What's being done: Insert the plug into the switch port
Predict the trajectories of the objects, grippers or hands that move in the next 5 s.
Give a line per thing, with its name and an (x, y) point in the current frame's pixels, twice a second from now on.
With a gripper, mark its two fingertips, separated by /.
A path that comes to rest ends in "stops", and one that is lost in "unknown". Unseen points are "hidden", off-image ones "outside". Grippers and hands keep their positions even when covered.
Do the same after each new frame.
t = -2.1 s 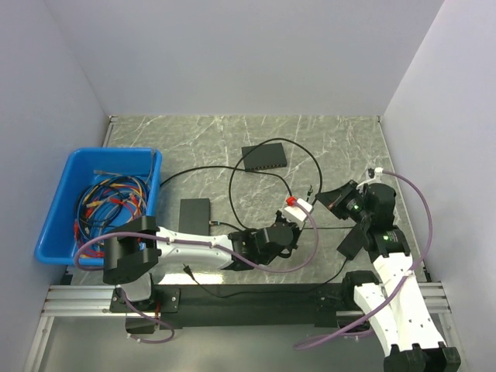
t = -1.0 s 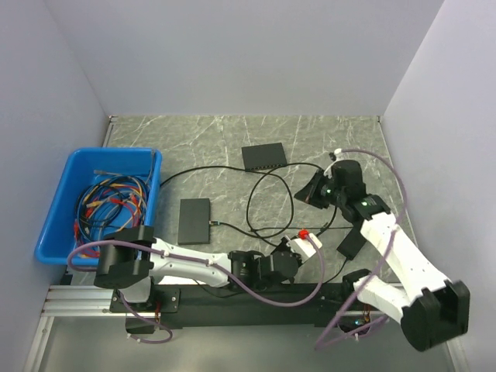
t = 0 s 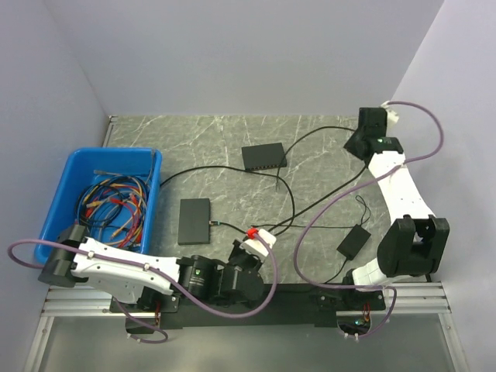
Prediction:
black ethernet cable: (312, 181) (312, 193) (312, 204) (306, 210) (306, 218) (306, 222) stops
robot's left gripper: (259, 242)/(261, 243) (243, 244)/(245, 246) (253, 266)/(255, 268) (252, 255)/(253, 257) (252, 265)/(253, 267) (248, 268)/(248, 270) (245, 267)/(245, 269) (242, 267)/(243, 268) (240, 264)/(241, 266) (241, 264)/(242, 266) (236, 252)/(245, 266)
robot's right gripper: (351, 147)/(355, 150) (356, 149)/(366, 157) (284, 158)/(299, 151) (268, 208)/(274, 193) (249, 248)/(248, 233) (245, 262)/(244, 250) (242, 267)/(241, 259) (240, 266)/(240, 261) (240, 265)/(239, 261) stops

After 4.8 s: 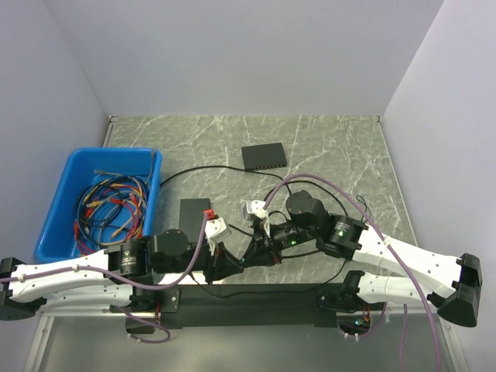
black network switch: (195, 221) (195, 221) (195, 221) (195, 221) (195, 221) (204, 220) (213, 218) (218, 218) stops
black ethernet cable: (304, 220) (298, 225) (295, 227) (295, 227) (295, 227) (293, 229) (292, 231) (289, 233) stops
robot's left gripper: (243, 265)/(243, 267) (220, 230)/(241, 246) (192, 211)/(218, 212) (175, 209)/(198, 201) (178, 210)/(199, 202) (206, 198)/(226, 196) (209, 195)/(230, 192) (195, 208)/(214, 202) (202, 207)/(219, 202) stops
robot's right gripper: (241, 265)/(241, 262) (238, 247)/(239, 245) (237, 248)/(239, 246) (237, 251)/(238, 249) (236, 250)/(237, 248) (237, 247)/(239, 245) (236, 256)/(238, 254) (233, 250)/(235, 249) (230, 247)/(232, 245) (227, 246)/(228, 245) (226, 246)/(228, 244)

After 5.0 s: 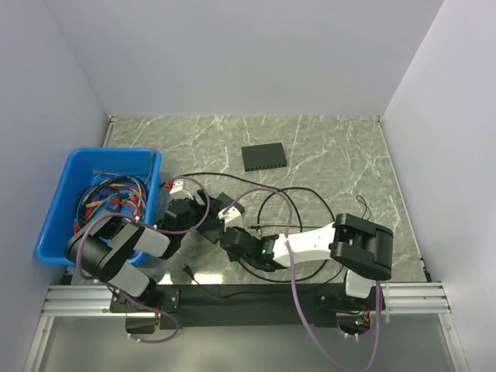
black network switch: (219, 218) (218, 216) (221, 216) (222, 216) (221, 216) (217, 216) (207, 215) (196, 213) (182, 206) (185, 200) (198, 190)
black ethernet cable: (286, 234) (283, 235) (282, 236) (281, 236) (280, 236) (279, 236) (275, 235) (265, 235) (253, 232) (246, 231) (252, 221)
robot's left gripper: (205, 206)/(221, 201) (205, 206)/(222, 202) (214, 200)/(230, 198) (216, 200)/(231, 198) (215, 199)/(230, 198) (207, 202)/(223, 199) (192, 206)/(210, 201) (173, 203)/(194, 195) (159, 193)/(180, 182) (152, 179)/(171, 167) (167, 187)/(186, 176)
robot's right gripper: (226, 246)/(228, 244) (225, 246)/(227, 245) (225, 244)/(227, 242) (223, 243)/(225, 242) (221, 242)/(223, 241) (221, 242)/(223, 241) (215, 242)/(217, 241) (198, 240)/(200, 238) (179, 231)/(181, 229) (168, 222)/(174, 215) (190, 209)/(203, 199)

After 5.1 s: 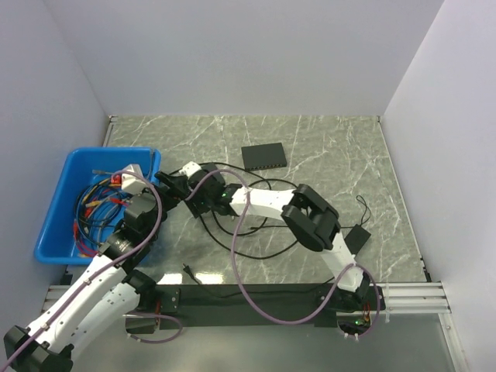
black network switch: (200, 188) (202, 184) (199, 181) (199, 181) (199, 181) (198, 177) (197, 171) (198, 153) (196, 140) stops
black ethernet cable: (253, 219) (256, 218) (256, 218) (257, 218) (255, 219) (248, 223) (242, 225) (239, 215) (237, 199) (236, 199) (233, 200)
robot's left gripper: (167, 188)/(186, 177) (185, 185)/(202, 178) (234, 165)/(251, 162) (250, 210)/(269, 209) (213, 204)/(236, 199) (193, 198)/(213, 190) (191, 193)/(209, 187) (192, 169)/(211, 163) (186, 144)/(207, 140) (224, 134)/(248, 133) (216, 153)/(240, 152)
robot's right gripper: (192, 208)/(205, 198) (218, 203)/(234, 193) (271, 189)/(290, 185) (312, 166)/(330, 174) (308, 168)/(325, 175) (304, 166)/(321, 173) (301, 168)/(317, 174) (298, 171)/(314, 177) (296, 172)/(312, 178) (293, 178)/(308, 184) (272, 195)/(282, 198)

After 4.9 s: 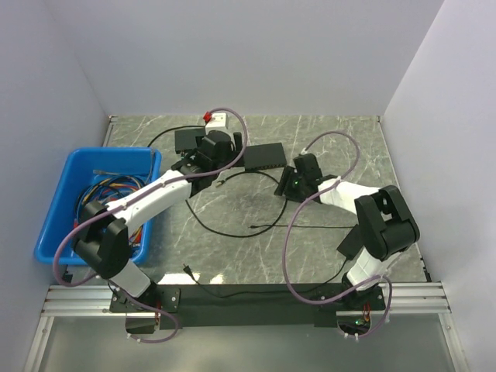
black ethernet cable: (236, 199) (216, 205) stops
robot's left gripper: (217, 154)/(241, 153) (209, 157)/(233, 155) (203, 160)/(228, 158) (202, 167)/(226, 165) (202, 174)/(225, 172) (201, 177)/(225, 175) (201, 179)/(225, 176) stops
robot's right gripper: (275, 193)/(287, 198) (258, 203)/(258, 203) (205, 216)/(205, 216) (232, 211)/(244, 210) (266, 219)/(281, 215) (263, 228)/(277, 221) (257, 237)/(271, 229) (255, 236)/(268, 228) (252, 232)/(265, 224) (252, 229)/(256, 226) (254, 222)/(254, 222)

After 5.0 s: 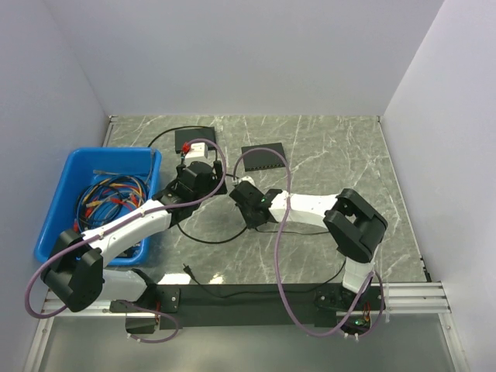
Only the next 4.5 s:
thin black power cord with barrel plug: (312, 231) (314, 234) (313, 231) (313, 231) (313, 231) (313, 232) (313, 232) (313, 233) (315, 228) (321, 211)
robot's left gripper: (199, 182)/(223, 180) (199, 183)/(223, 181) (196, 195)/(219, 193) (197, 194)/(219, 192) (197, 195)/(220, 193) (197, 196)/(220, 194) (197, 197)/(219, 195) (196, 196)/(219, 194) (196, 197)/(219, 195) (242, 193)/(261, 192)
robot's right gripper: (254, 222)/(254, 222) (263, 214)/(263, 214) (259, 199)/(259, 199) (268, 205)/(278, 201) (261, 224)/(271, 220) (258, 230)/(266, 226) (257, 229)/(263, 226) (257, 226)/(257, 226) (263, 220)/(263, 220) (293, 171)/(293, 171)

